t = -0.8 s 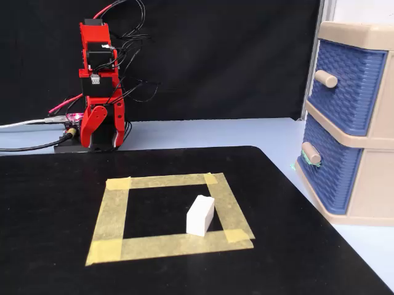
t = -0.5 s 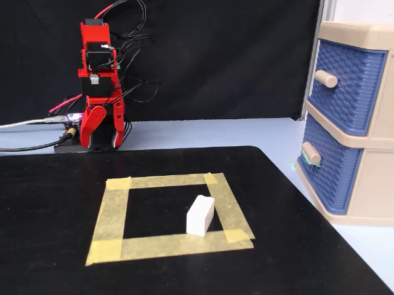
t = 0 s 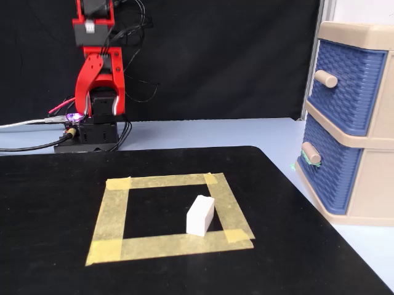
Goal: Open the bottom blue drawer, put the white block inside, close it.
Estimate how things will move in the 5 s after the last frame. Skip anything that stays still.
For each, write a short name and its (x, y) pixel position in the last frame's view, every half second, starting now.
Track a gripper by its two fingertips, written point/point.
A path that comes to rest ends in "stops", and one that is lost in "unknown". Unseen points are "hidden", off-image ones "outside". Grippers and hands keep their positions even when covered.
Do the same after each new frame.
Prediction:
blue drawer with green-tied handle: (366, 161) (366, 161) (366, 161) (366, 161) (353, 160) (312, 158) (306, 158) stops
red robot gripper: (83, 116)/(117, 114) (203, 147)/(219, 125) (263, 165)/(273, 138) (312, 178)/(317, 148) (303, 171)/(307, 150) (242, 169)/(252, 149) (195, 170)/(219, 155) (172, 189)/(209, 186) (176, 215)/(214, 217) (200, 187)/(236, 184) (229, 146)/(263, 136)

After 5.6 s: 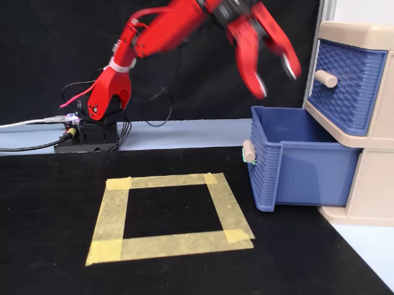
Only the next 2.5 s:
blue drawer with green-tied handle: (306, 158) (317, 159) (360, 161) stops
red robot gripper: (264, 97)/(295, 78) (216, 133)/(249, 128) (246, 146)/(278, 137) (116, 110)/(150, 111) (96, 133)/(127, 133) (84, 146)/(113, 146)

